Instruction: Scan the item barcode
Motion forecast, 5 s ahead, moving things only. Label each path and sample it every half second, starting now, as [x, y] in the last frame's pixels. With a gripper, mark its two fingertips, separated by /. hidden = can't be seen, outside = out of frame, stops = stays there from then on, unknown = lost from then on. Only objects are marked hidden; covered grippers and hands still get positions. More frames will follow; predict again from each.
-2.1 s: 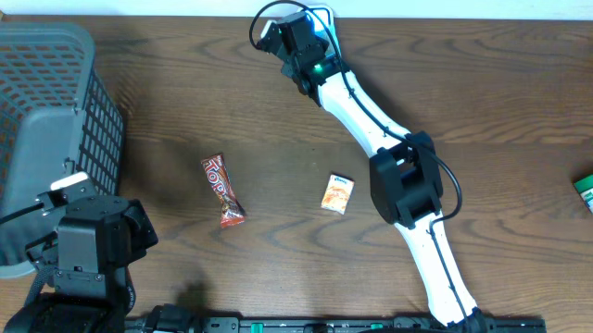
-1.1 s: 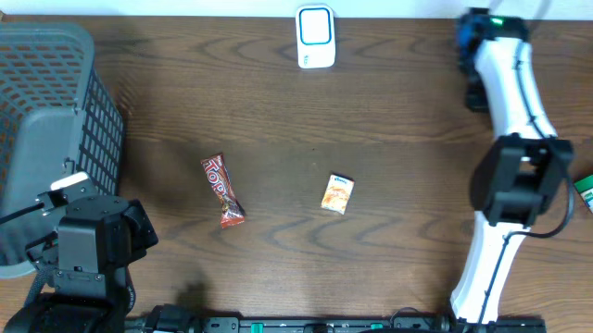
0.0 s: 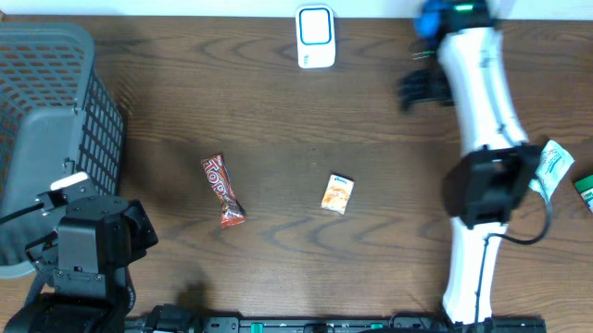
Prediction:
small orange tissue pack: [337, 193] [337, 193] [340, 194] [345, 191] [341, 170] [345, 167] [349, 165] [351, 172] [351, 172] [351, 172] hidden
robot's right gripper: [404, 114]/[452, 109] [319, 198]/[347, 169] [325, 214]/[349, 184] [336, 203]/[351, 185] [326, 164]/[346, 129] [304, 150]/[306, 148] [336, 133]/[336, 133] [339, 195]/[339, 195] [334, 177]/[334, 177] [328, 189]/[328, 189] [375, 174]/[375, 174]

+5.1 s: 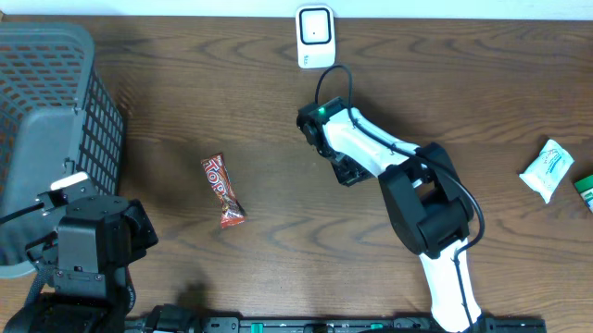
small orange tissue pack: hidden [364, 161] [364, 161] [364, 161] [362, 169] [354, 182] [340, 167] [319, 103] hidden [310, 15] [310, 17]
robot's right gripper: [374, 172]/[376, 171] [340, 156]/[383, 150] [338, 153]/[379, 155] [347, 153]/[384, 156] [353, 163]/[375, 163] [344, 194]/[363, 195] [331, 169]/[347, 169] [304, 94]/[321, 92] [299, 1]/outside [300, 12]/[317, 6] [303, 21]/[319, 15]

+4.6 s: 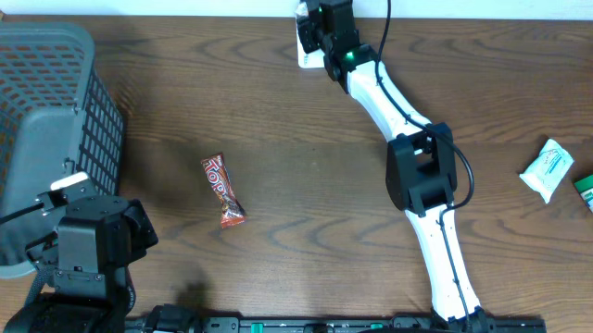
small orange tissue pack: [310, 15] [310, 18] hidden [531, 107] [540, 115] [546, 120] stops
robot's right gripper: [301, 19]/[318, 12] [305, 25]/[320, 19] [386, 52]/[403, 46] [503, 84]/[522, 84] [527, 106]/[574, 120] [370, 90]/[407, 105] [257, 165]/[294, 143] [245, 211]/[280, 186] [201, 183]/[239, 162] [199, 185]/[235, 168] [221, 178]/[224, 176]

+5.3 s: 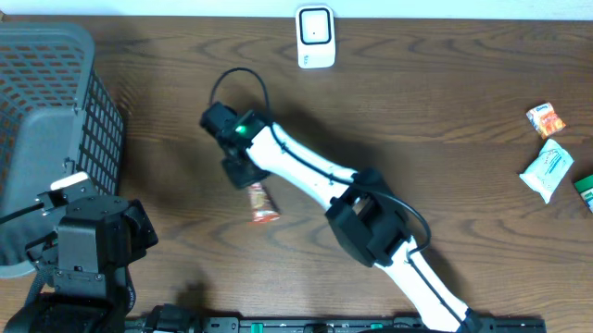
red candy bar: [256, 187] [322, 175] [335, 172] [335, 172] [335, 172] [342, 171] [343, 176] [308, 182] [318, 192] [329, 183] [331, 179]
robot's right gripper: [256, 176]/[256, 176] [321, 166]/[344, 156] [316, 151]/[360, 132] [330, 173]/[370, 152] [323, 214]/[352, 189] [342, 191]/[349, 184] [346, 194]/[346, 194] [318, 197]/[318, 197] [333, 205]/[333, 205] [351, 193]/[351, 193] [338, 197]/[338, 197]

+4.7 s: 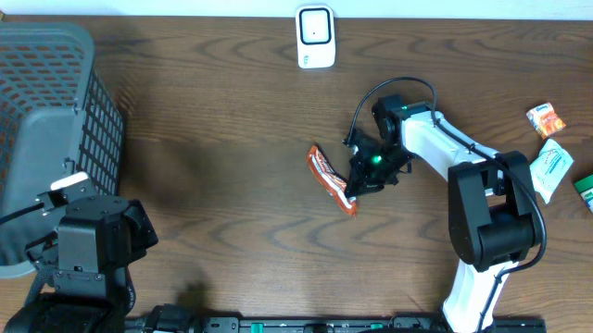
red candy bar: [332, 179] [330, 179] [328, 152] [332, 109] [346, 103] [348, 105] [348, 105] [348, 105] [334, 126] [316, 166] [312, 175]
robot's right gripper: [347, 195]/[347, 195] [340, 193]/[340, 193] [338, 183]/[338, 183] [343, 110]/[343, 110] [351, 59]/[351, 59] [340, 90]/[367, 72] [351, 119]/[363, 102] [357, 114]/[365, 102] [350, 133]/[350, 133] [318, 131]/[318, 131] [305, 166]/[327, 150]

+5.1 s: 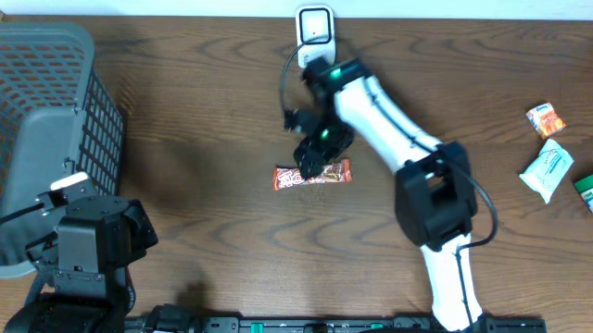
red candy bar: [312, 175] [315, 172] [314, 178] [298, 191] [290, 184] [288, 179] [287, 180] [287, 180] [287, 186] [294, 196] [298, 197]
robot's right gripper: [306, 178]/[326, 159] [321, 179]/[329, 167] [325, 198]/[325, 198] [306, 214]/[306, 214] [289, 193]/[289, 193] [292, 186]/[321, 176] [305, 160]/[305, 160] [290, 168]/[290, 168] [285, 175]/[285, 175] [295, 197]/[295, 197] [288, 202]/[288, 202]

